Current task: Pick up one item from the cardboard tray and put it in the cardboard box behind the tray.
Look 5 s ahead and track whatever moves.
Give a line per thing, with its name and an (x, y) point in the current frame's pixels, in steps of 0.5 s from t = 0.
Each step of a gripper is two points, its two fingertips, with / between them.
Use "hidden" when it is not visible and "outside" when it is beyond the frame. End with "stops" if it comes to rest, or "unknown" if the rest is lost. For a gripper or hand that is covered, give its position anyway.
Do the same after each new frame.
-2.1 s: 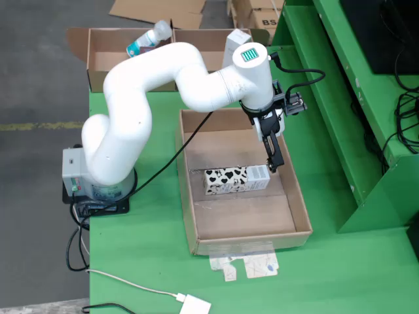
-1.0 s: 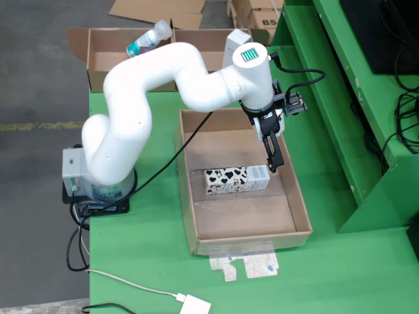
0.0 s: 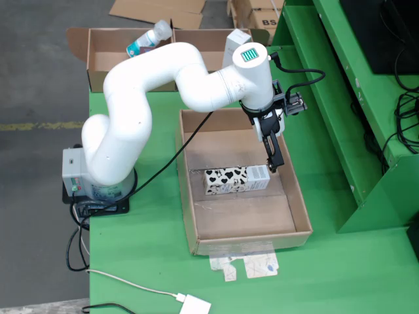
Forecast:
black two-finger gripper: (273, 171)/(259, 133) (273, 171)/(259, 133) (273, 171)/(259, 133) (276, 172)/(263, 134) (274, 175)/(263, 137) (269, 180)/(259, 142) (267, 183)/(257, 145) (267, 184)/(257, 146) (267, 188)/(258, 150) (264, 192)/(255, 154) (261, 194)/(252, 156)

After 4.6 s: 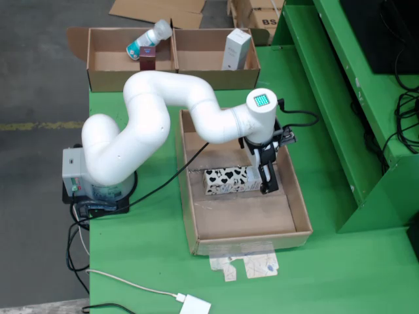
black two-finger gripper: (264, 192)/(255, 154) (260, 195)/(251, 157) (257, 196)/(248, 159) (256, 198)/(247, 160) (255, 199)/(245, 161) (254, 199)/(245, 161) (254, 200)/(245, 162) (253, 200)/(244, 162) (249, 193)/(244, 172) stops

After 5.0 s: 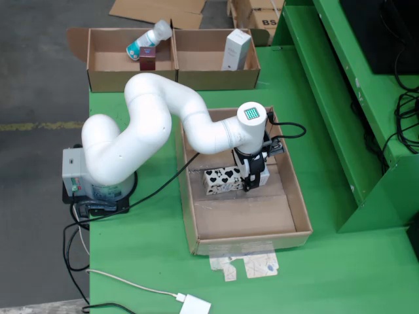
heart-patterned carton: (236, 178) (236, 178) (236, 178) (233, 178) (226, 178) (231, 164) (237, 152) (239, 143) (243, 131) (246, 119) (240, 109)
black two-finger gripper: (247, 190)/(244, 175) (247, 190)/(244, 175) (247, 190)/(244, 175) (244, 191)/(241, 176) (236, 190)/(233, 175) (242, 176)/(238, 161) (251, 164)/(246, 148) (254, 154)/(248, 138) (258, 141)/(251, 126) (262, 128)/(254, 113) (257, 117)/(248, 103)

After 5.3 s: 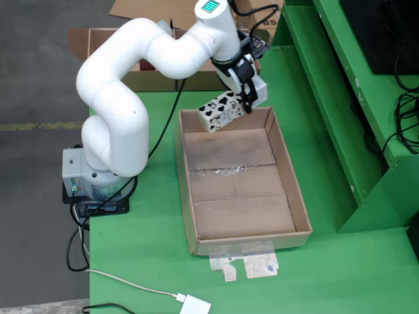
heart-patterned carton: (232, 105) (219, 95) (209, 83) (200, 70) (195, 65) (190, 62) (191, 54) (215, 27) (214, 14) (206, 4) (206, 9)
black two-finger gripper: (249, 112)/(240, 97) (236, 99)/(225, 87) (227, 85)/(214, 74) (218, 70)/(204, 61) (212, 65)/(196, 56) (207, 61)/(190, 53) (207, 52)/(189, 45) (228, 20)/(210, 16) outside outside outside

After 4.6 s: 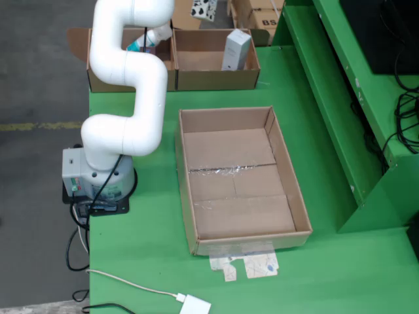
heart-patterned carton: (205, 2) (207, 11) (209, 21) (209, 28) (202, 30) (201, 37) (203, 46) (205, 50) (205, 51) (206, 56) (209, 60)
black two-finger gripper: outside outside outside (220, 19)/(203, 16) (213, 20)/(196, 18) (212, 28)/(195, 27) (213, 37)/(196, 36) (216, 41)/(198, 40) (216, 41)/(198, 40) (219, 40)/(194, 43) (225, 36)/(190, 44)

